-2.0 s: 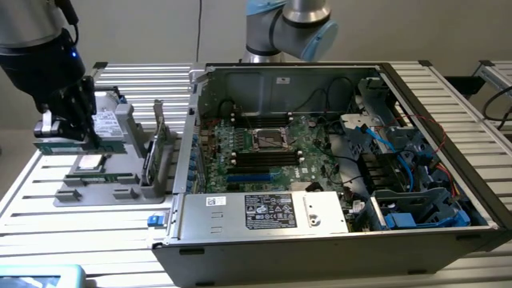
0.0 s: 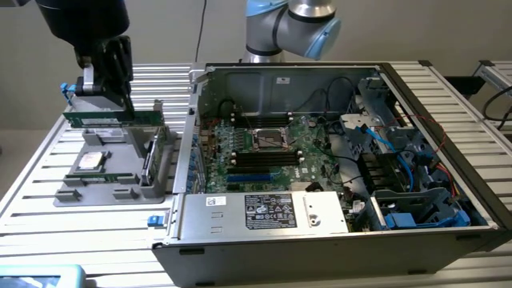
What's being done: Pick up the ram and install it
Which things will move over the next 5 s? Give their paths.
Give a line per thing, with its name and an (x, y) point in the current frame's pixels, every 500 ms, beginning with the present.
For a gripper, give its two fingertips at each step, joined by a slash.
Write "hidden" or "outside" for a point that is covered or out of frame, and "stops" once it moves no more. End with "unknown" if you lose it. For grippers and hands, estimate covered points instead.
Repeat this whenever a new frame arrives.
green RAM stick: (114, 118) (131, 117) (149, 116) (166, 115) (179, 115) (196, 114) (214, 112) (227, 109) (235, 106) (241, 104) (247, 102)
gripper: (129, 116)/(129, 118) (145, 114)/(145, 116) (161, 114)/(161, 115) (178, 113)/(177, 115) (194, 113)/(194, 114) (210, 112)/(210, 114) (226, 110)/(226, 112) (240, 108)/(240, 109) (249, 103)/(249, 105) (258, 101)/(258, 102) (263, 100)/(263, 101)

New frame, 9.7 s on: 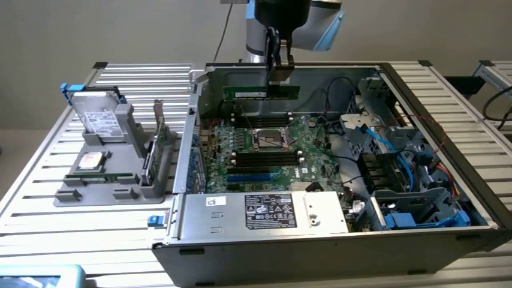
green RAM stick: (262, 93) (262, 96) (262, 100) (263, 102) (264, 103) (265, 105) (266, 106) (267, 110) (267, 114) (268, 118) (268, 122)
gripper: (271, 91)/(271, 92) (271, 94)/(271, 95) (271, 98)/(272, 99) (272, 100)/(272, 101) (274, 101)/(274, 102) (275, 103)/(275, 104) (276, 105)/(276, 106) (276, 108)/(276, 109) (276, 112)/(277, 113) (277, 116)/(277, 117) (277, 120)/(277, 121)

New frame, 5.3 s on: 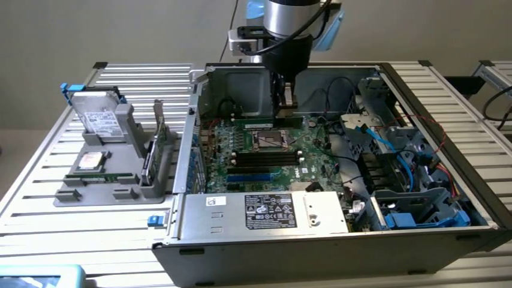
green RAM stick: (268, 124) (268, 127) (269, 131) (269, 133) (269, 134) (269, 135) (269, 136) (269, 137) stops
gripper: (277, 123)/(277, 124) (277, 127)/(278, 128) (278, 129)/(279, 130) (278, 132)/(279, 133) (278, 132)/(279, 133) (278, 134)/(278, 135) (278, 134)/(278, 136) (278, 136)/(278, 137) stops

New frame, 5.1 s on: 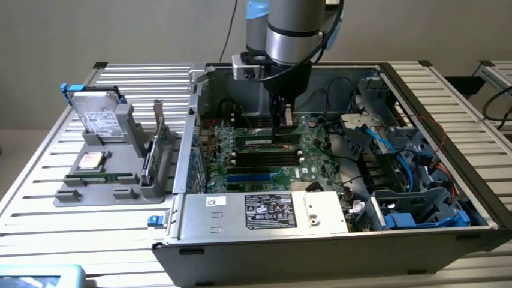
green RAM stick: (268, 141) (267, 142) (267, 143) (267, 143) (267, 144) (267, 146) (267, 147) (267, 148) stops
gripper: (276, 139)/(276, 140) (276, 140)/(276, 141) (276, 141)/(276, 142) (276, 142)/(276, 143) (276, 142)/(276, 143) (276, 144)/(276, 145) (276, 146)/(276, 147) (276, 147)/(276, 148) stops

